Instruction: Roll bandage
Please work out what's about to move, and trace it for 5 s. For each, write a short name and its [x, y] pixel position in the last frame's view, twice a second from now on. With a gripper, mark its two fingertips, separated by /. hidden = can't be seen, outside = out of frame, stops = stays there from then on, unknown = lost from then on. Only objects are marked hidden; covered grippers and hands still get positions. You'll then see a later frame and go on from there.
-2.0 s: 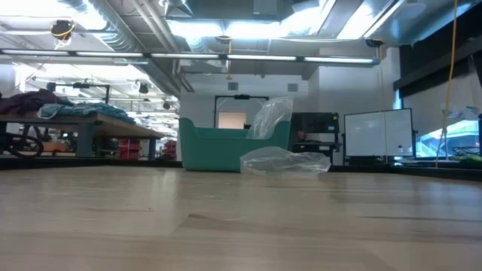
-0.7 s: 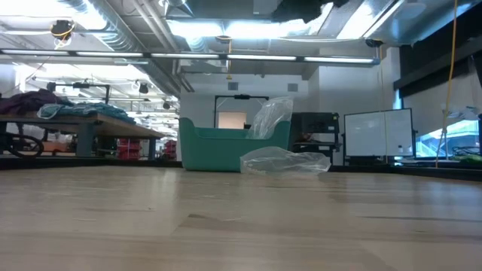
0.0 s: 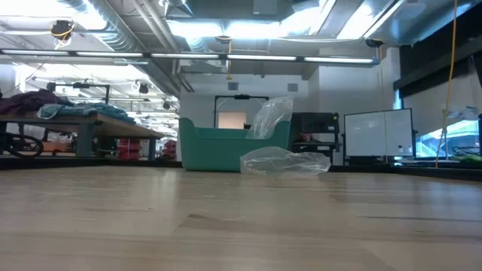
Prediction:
purple bandage: hidden hidden hidden hidden hidden hidden hidden [245, 2] [245, 15] stops
robot's right gripper: outside outside outside outside outside outside outside outside [282, 23]/[273, 30] [265, 19]/[258, 35] [255, 23]/[248, 36]

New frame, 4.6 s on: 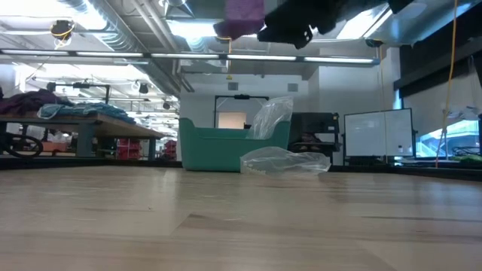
purple bandage: [242, 14] [245, 15] [247, 15] [241, 6] [252, 18] [246, 17] [224, 26] [227, 22] [240, 17] [235, 16] [238, 22]
robot's right gripper: [263, 21]/[257, 37] [255, 24]/[249, 37] [239, 28]/[238, 30] [241, 12]/[240, 13] [246, 46]/[245, 46] [240, 36]/[239, 39] [248, 32]/[241, 44] [244, 55]/[240, 55] [243, 63]/[238, 63] [219, 37]/[216, 43] [219, 34]/[218, 36]

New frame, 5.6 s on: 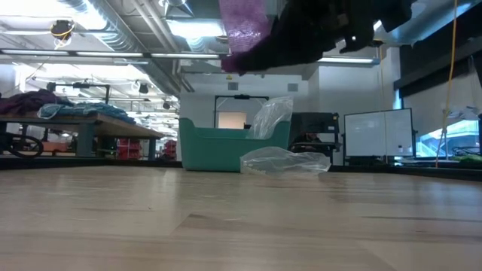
purple bandage: [246, 32] [242, 24] [246, 47] [247, 80] [249, 112] [251, 122] [252, 127] [254, 131] [249, 131] [241, 129] [233, 128]
robot's left gripper: outside outside outside [268, 36]/[268, 38] [290, 59]/[290, 60] [275, 88]/[276, 92] [283, 90]/[285, 92] [283, 91]/[285, 93] [284, 90]/[286, 93] [276, 92]/[277, 94] [255, 63]/[255, 63]
robot's right gripper: [236, 67]/[235, 68] [303, 53]/[286, 61] [343, 45]/[318, 64] [370, 2]/[341, 37] [377, 20]/[342, 58] [372, 9]/[338, 51] [302, 21]/[292, 48] [274, 59]/[273, 73] [260, 55]/[266, 69] [277, 98]/[278, 98] [281, 96]/[282, 98]

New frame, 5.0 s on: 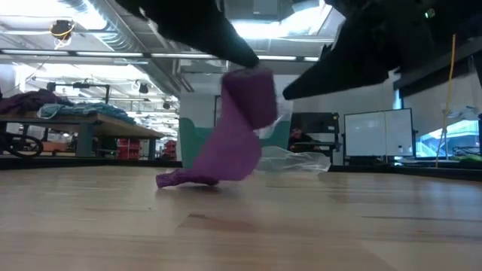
purple bandage: [233, 128] [231, 167] [234, 168] stops
robot's left gripper: [255, 63]/[255, 63] [214, 83]/[211, 82] [190, 155]/[187, 156] [175, 180]/[171, 180] [170, 178]/[165, 179] [165, 180]/[163, 181] [173, 165]/[173, 165] [170, 135]/[170, 135] [180, 168]/[182, 166] [174, 185]/[174, 182] [175, 184]/[175, 184]
robot's right gripper: [281, 96]/[282, 98] [259, 75]/[264, 82] [251, 95]/[252, 104] [229, 59]/[226, 77] [172, 120]/[172, 120] [193, 190]/[196, 182] [204, 202]/[204, 202] [212, 215]/[212, 215] [200, 206]/[200, 206] [196, 202]/[196, 201] [197, 198]/[197, 198]

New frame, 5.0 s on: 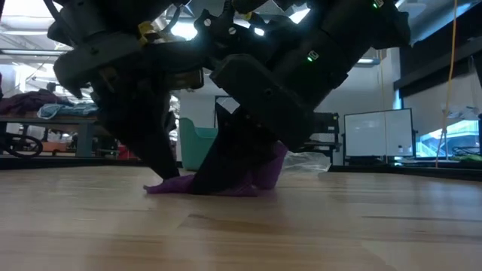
purple bandage: [234, 170] [230, 177] [233, 177] [235, 178] [233, 178] [235, 178] [237, 179] stops
robot's left gripper: [175, 184]/[175, 184] [141, 180]/[141, 180] [187, 162]/[181, 161] [181, 185]/[172, 192] [188, 168]/[180, 172] [184, 190]/[180, 194] [189, 175]/[189, 175] [174, 166]/[174, 166] [173, 154]/[165, 151] [189, 158]/[178, 162] [182, 179]/[166, 187]
robot's right gripper: [197, 198]/[197, 198] [206, 205]/[206, 205] [204, 201]/[204, 201] [203, 199]/[204, 199] [203, 200]/[203, 200] [202, 200]/[203, 199] [205, 204]/[206, 204] [207, 206]/[207, 206] [207, 208]/[208, 207] [206, 202]/[206, 202] [204, 196]/[204, 196]

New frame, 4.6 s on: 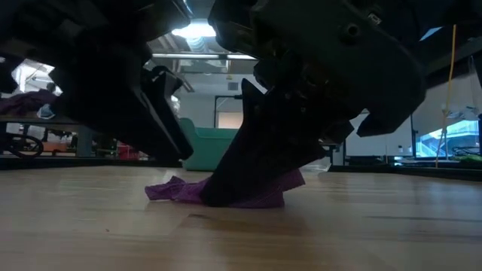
purple bandage: [237, 183] [238, 181] [239, 180] [242, 181] [242, 181] [234, 182] [227, 184] [226, 184] [227, 184] [226, 181] [225, 177]
robot's left gripper: [193, 156]/[182, 160] [184, 188]/[169, 198] [184, 186]/[173, 193] [185, 188]/[179, 192] [189, 204]/[188, 205] [181, 183]/[181, 183] [172, 178]/[164, 178] [151, 195]/[136, 185] [155, 192]/[147, 181] [162, 209]/[154, 198] [170, 205]/[170, 205]
robot's right gripper: [205, 201]/[206, 201] [203, 195]/[203, 195] [205, 198]/[206, 198] [205, 203]/[206, 202] [203, 199]/[203, 198] [195, 199]/[195, 199] [195, 197]/[196, 197] stops

